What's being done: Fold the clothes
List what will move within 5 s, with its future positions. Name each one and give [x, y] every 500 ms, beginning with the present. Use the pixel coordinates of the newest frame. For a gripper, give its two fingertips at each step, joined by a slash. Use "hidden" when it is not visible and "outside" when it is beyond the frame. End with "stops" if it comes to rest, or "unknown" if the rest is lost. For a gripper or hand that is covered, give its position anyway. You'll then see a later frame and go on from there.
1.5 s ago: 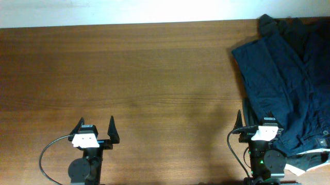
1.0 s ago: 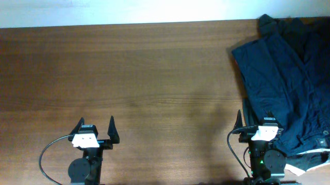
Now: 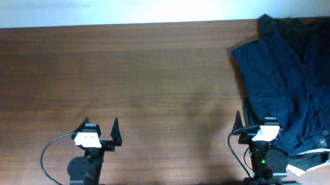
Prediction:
navy blue shorts: [291, 94] [292, 94] [292, 94] [278, 92] [205, 82] [193, 82] [192, 83] [144, 91] [158, 74] [172, 56] [165, 106]
robot's left gripper: [89, 118]/[116, 119] [90, 102]/[116, 101] [93, 96]/[118, 95] [92, 93]/[118, 92] [92, 93]/[118, 91] [109, 95]/[131, 95] [156, 120]/[156, 120] [103, 65]/[103, 65] [116, 71]/[116, 71] [108, 24]/[108, 24] [92, 75]/[92, 75]
robot's right gripper: [238, 112]/[266, 113] [241, 100]/[269, 101] [241, 82]/[257, 82] [256, 68]/[256, 68] [144, 53]/[146, 52] [202, 85]/[227, 83] [209, 88]/[234, 87] [217, 89]/[242, 91] [190, 75]/[209, 79] [228, 64]/[228, 64] [248, 106]/[248, 106]

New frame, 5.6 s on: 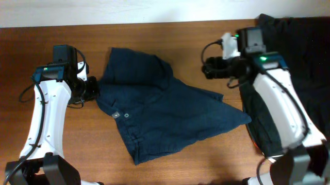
navy blue shorts: [162, 109] [167, 105] [182, 91] [197, 76] [197, 76] [182, 85] [164, 95] [163, 92] [165, 88] [167, 85] [170, 81]
robot's left gripper: [91, 97]/[96, 96] [93, 99]/[97, 98] [92, 96]/[97, 95] [96, 81]/[104, 79] [141, 102]/[155, 100] [95, 110]/[95, 110] [106, 128]/[106, 128] [110, 116]/[110, 116] [111, 111]/[111, 111] [114, 115]/[114, 115] [118, 114]/[118, 114]
robot's right gripper: [202, 69]/[220, 68] [155, 65]/[166, 60] [168, 63]/[168, 63] [213, 73]/[229, 75] [231, 81]/[258, 87] [228, 89]/[254, 95] [198, 79]/[214, 82] [204, 58]/[204, 58] [208, 103]/[230, 105] [233, 83]/[234, 83] [220, 86]/[242, 92]

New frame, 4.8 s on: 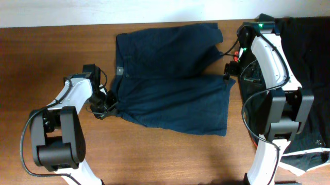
navy blue shorts: [171, 81] [169, 82] [167, 83] [164, 78] [165, 83] [160, 86] [154, 85] [157, 87] [160, 90] [175, 99] [175, 99]
robot's left gripper: [118, 114]/[118, 114] [118, 114]/[118, 114] [114, 122]/[114, 122] [110, 117]/[110, 117] [104, 117]/[104, 117] [95, 100]/[95, 100] [76, 91]/[82, 81] [94, 96]/[104, 88] [111, 107]/[122, 101] [105, 96]/[119, 91] [108, 96]/[123, 91]
robot's right gripper: [226, 86]/[246, 91] [216, 103]/[237, 113] [211, 134]/[222, 144] [228, 122]/[228, 122] [241, 74]/[241, 74] [208, 55]/[208, 55] [186, 47]/[201, 45] [198, 70]/[218, 70] [208, 86]/[208, 86] [223, 108]/[239, 110] [219, 84]/[237, 86]

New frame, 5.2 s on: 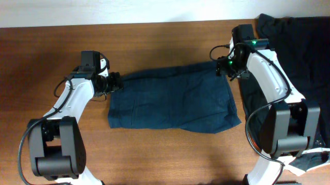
navy blue shorts: [175, 99] [175, 99] [175, 99] [175, 99] [175, 99] [175, 99] [179, 89] [180, 82] [177, 83] [172, 85] [167, 88]
robot's left gripper: [108, 89]/[123, 84] [112, 85]/[126, 81] [112, 91]/[122, 88] [116, 89]/[116, 89] [115, 85]/[115, 85] [115, 85]/[115, 85] [111, 83]/[111, 83] [109, 70]/[109, 70] [104, 82]/[118, 74] [114, 101]/[128, 95] [121, 104]/[121, 104]
robot's right gripper: [218, 73]/[234, 75] [215, 68]/[229, 70] [215, 68]/[229, 70] [215, 66]/[229, 68] [213, 71]/[224, 72] [221, 70]/[221, 70] [235, 53]/[235, 53] [233, 35]/[233, 35] [215, 43]/[232, 45] [213, 72]/[232, 75] [204, 77]/[209, 78]

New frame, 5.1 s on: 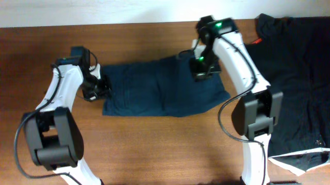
navy blue shorts: [165, 88] [150, 89] [144, 93] [155, 93] [167, 94] [170, 94] [172, 94] [173, 95] [182, 100] [196, 108] [156, 95]
robot's left gripper: [111, 96]/[111, 96] [102, 85]/[102, 85] [100, 85]/[100, 85] [118, 79]/[118, 79] [170, 77]/[170, 77] [173, 79]/[173, 79] [184, 78]/[195, 79] [149, 44]/[161, 43] [146, 85]/[155, 84] [145, 92]/[160, 90] [169, 98]/[185, 97]
robot's right gripper: [195, 81]/[195, 81] [145, 114]/[145, 114] [173, 96]/[173, 96] [194, 109]/[194, 109] [193, 110]/[193, 110] [195, 112]/[195, 112] [223, 85]/[225, 85] [188, 89]/[191, 89] [186, 116]/[190, 116] [216, 84]/[224, 84] [217, 86]/[226, 86]

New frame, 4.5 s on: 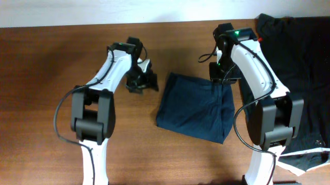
navy blue shorts: [196, 108] [156, 95] [116, 81] [77, 74] [47, 86] stops
robot's left gripper: [145, 92]/[160, 90] [169, 98]/[185, 97] [157, 90]/[157, 90] [45, 95]/[45, 95] [39, 112]/[39, 109] [34, 118]/[40, 94] [110, 91]/[135, 86] [93, 93]/[122, 89] [83, 122]/[111, 115] stops
robot's right gripper: [216, 84]/[224, 84] [217, 86]/[226, 86] [223, 88]/[232, 88] [230, 87]/[239, 88] [230, 87]/[239, 88] [229, 87]/[240, 88] [216, 93]/[237, 96] [225, 89]/[250, 91] [239, 118]/[267, 119] [240, 120]/[270, 119] [228, 114]/[254, 110]

